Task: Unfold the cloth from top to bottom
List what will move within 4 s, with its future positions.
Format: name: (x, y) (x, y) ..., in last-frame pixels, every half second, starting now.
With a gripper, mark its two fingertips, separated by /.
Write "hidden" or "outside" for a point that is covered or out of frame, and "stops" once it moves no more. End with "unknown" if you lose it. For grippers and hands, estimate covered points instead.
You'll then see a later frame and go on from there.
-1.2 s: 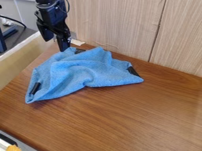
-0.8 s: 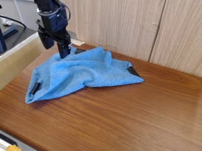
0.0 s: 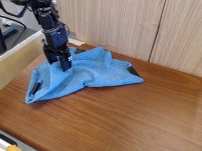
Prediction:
blue cloth: (79, 73) (79, 73) (79, 73) (79, 74) (79, 76) (80, 80) (81, 86) (80, 90) (80, 91)
black robot gripper: (54, 64)/(66, 70) (59, 67)/(68, 74) (60, 67)/(64, 70) (68, 65)/(72, 68) (74, 87)/(78, 90) (74, 103)/(78, 107) (71, 117)/(74, 120) (67, 111)/(75, 123) (65, 107)/(75, 124)

